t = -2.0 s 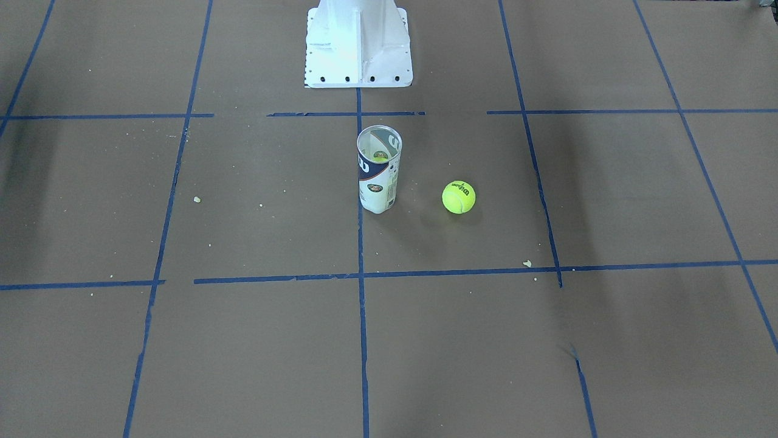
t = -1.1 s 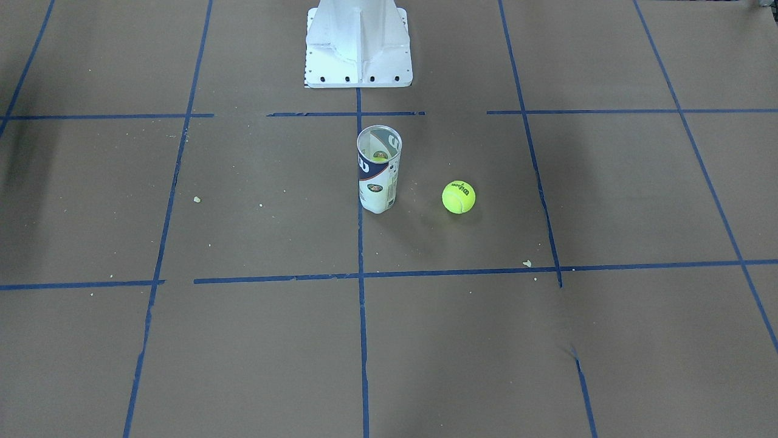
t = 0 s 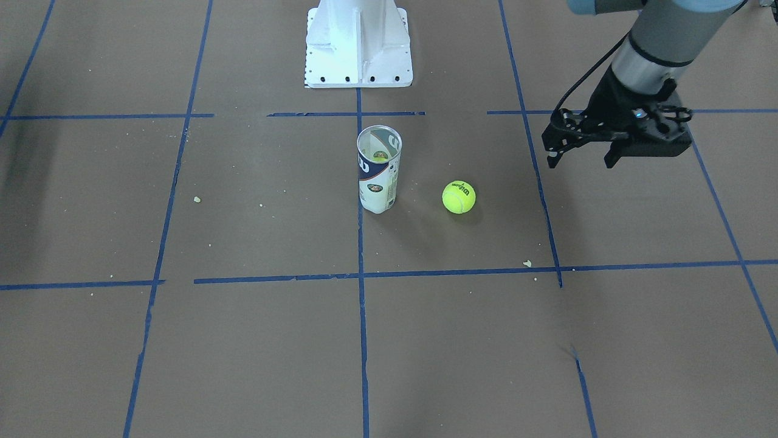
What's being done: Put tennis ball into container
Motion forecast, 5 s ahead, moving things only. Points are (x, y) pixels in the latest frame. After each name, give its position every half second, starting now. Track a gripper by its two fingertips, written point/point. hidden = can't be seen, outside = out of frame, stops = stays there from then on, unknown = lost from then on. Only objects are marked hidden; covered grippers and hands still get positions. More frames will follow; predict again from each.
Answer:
yellow tennis ball: (458, 197) (458, 197) (458, 197) (458, 197) (458, 197) (473, 182) (492, 162) (484, 143) (452, 124) (420, 105) (404, 121)
robot's left gripper: (610, 166)/(556, 166) (535, 185)/(488, 185) (497, 192)/(454, 193) (488, 199)/(446, 200) (482, 200)/(442, 200) (473, 202)/(443, 202) (489, 184)/(458, 184) (533, 123)/(495, 125) (496, 99)/(455, 101) (429, 109)/(390, 112) (405, 136)/(368, 138)

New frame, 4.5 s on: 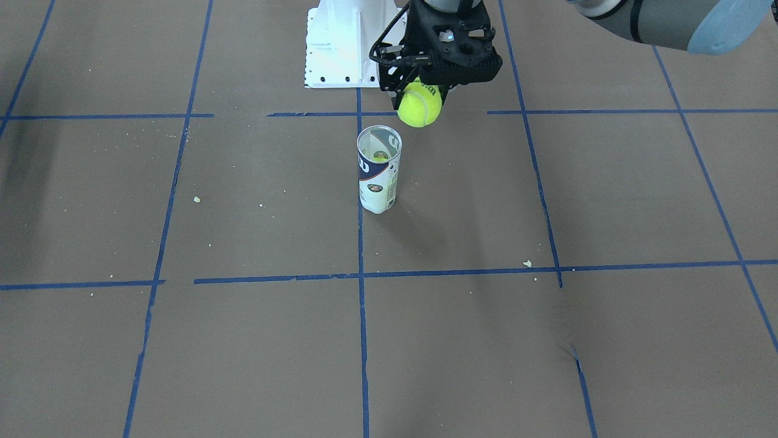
yellow tennis ball: (419, 105) (404, 121) (388, 138) (383, 146) (382, 150) stops
robot's left gripper: (428, 110)/(389, 113) (405, 136)/(367, 139) (399, 140)/(362, 143) (401, 136)/(358, 138) (406, 128)/(353, 130) (428, 115)/(374, 111) (556, 162)/(496, 156) outside/(722, 186) outside outside outside

